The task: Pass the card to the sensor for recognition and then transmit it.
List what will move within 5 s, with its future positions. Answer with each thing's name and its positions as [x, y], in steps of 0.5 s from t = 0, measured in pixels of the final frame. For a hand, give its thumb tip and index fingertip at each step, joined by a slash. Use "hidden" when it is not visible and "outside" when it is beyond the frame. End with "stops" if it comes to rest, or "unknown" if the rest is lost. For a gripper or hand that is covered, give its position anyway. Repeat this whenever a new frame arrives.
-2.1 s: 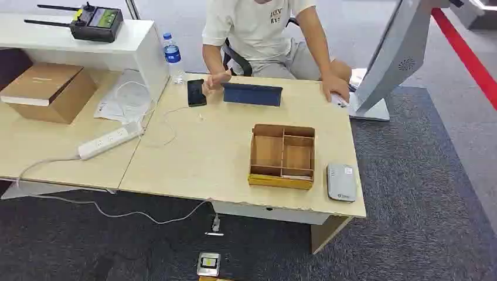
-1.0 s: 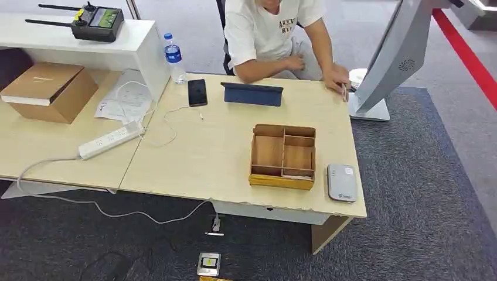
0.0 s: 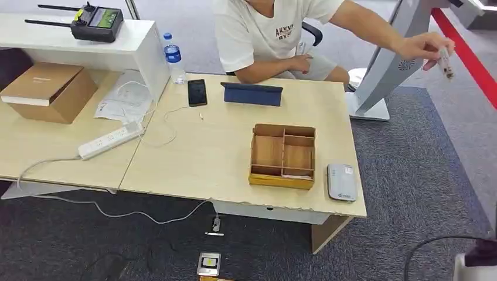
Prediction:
white photo ID card: [445, 62] [416, 72] [393, 84] [386, 88] hidden hidden hidden hidden hidden [344, 178] [342, 179]
robot hand: outside [412, 99]/[475, 54] [401, 89]/[441, 45] [388, 90]/[407, 60] [386, 101]/[392, 79] [385, 115]/[391, 97] [384, 128]/[390, 115] [375, 143]/[380, 132] [361, 158]/[365, 149] [347, 174]/[351, 166] [341, 183]/[344, 176]
human hand on the left: [311, 56]/[309, 67] [311, 56]/[310, 67] [311, 57]/[311, 67] [311, 57]/[311, 66] [309, 57]/[310, 67] [306, 59]/[307, 68] [303, 60]/[305, 70] [300, 61]/[303, 71] [298, 61]/[301, 72] stops
human hand on the right: [438, 57]/[452, 49] [407, 62]/[420, 61] [387, 73]/[397, 75] [378, 75]/[387, 77] [368, 83]/[378, 84] [355, 97]/[362, 96] [341, 110]/[347, 108] [335, 116]/[341, 113] stops

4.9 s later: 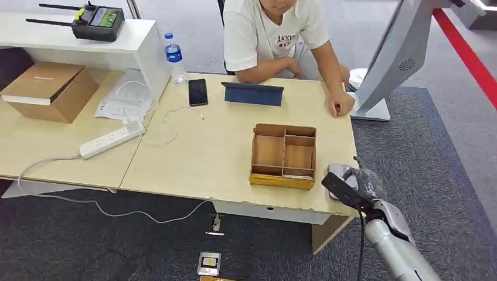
white photo ID card: [342, 179] [342, 182] [349, 165] [348, 114] [343, 74] [324, 79] [323, 86] [326, 98] [326, 105] [321, 107] [319, 107]
robot hand: [341, 182]/[344, 175] [339, 186]/[342, 179] [344, 165]/[348, 157] [349, 117]/[352, 109] [349, 79]/[352, 72] [334, 84]/[338, 78] [330, 90]/[336, 81] [318, 87]/[332, 70] [314, 96]/[330, 74] [320, 121]/[330, 102] [310, 157]/[323, 129]
human hand on the right: [335, 116]/[340, 113] [334, 116]/[339, 113] [334, 116]/[339, 113] [333, 102]/[341, 103] [331, 88]/[341, 91] [324, 75]/[333, 81] [327, 80]/[336, 84] [332, 82]/[341, 85] [335, 90]/[347, 92] [335, 105]/[351, 107] [337, 114]/[353, 119]

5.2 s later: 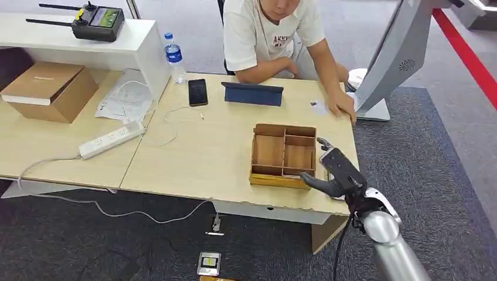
robot hand: [302, 175]/[318, 139] [298, 180]/[318, 137] [293, 183]/[317, 137] [286, 184]/[309, 141] [283, 188]/[305, 147] [279, 196]/[298, 154] [275, 193]/[294, 152] [275, 188]/[293, 147] [279, 186]/[297, 145] [283, 186]/[300, 146] [288, 185]/[300, 147]

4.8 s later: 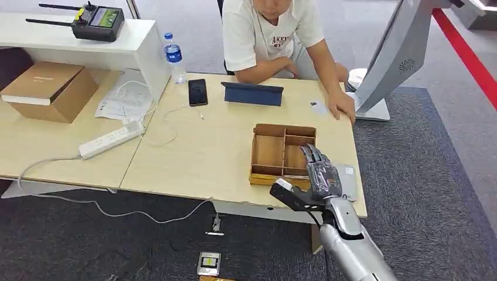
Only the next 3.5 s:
white card: [297, 177] [297, 177] [297, 179] [298, 168] [306, 133] [317, 100] [315, 81] [313, 66]
robot hand: [284, 186]/[301, 147] [294, 183]/[300, 147] [295, 182]/[294, 175] [298, 170]/[295, 163] [314, 132]/[308, 127] [330, 98]/[324, 94] [329, 83]/[324, 77] [328, 71]/[325, 64]
human hand on the right: [339, 119]/[353, 123] [339, 119]/[353, 123] [339, 119]/[353, 123] [339, 119]/[353, 123] [337, 114]/[351, 117] [332, 100]/[345, 102] [324, 81]/[337, 85] [318, 66]/[330, 71]

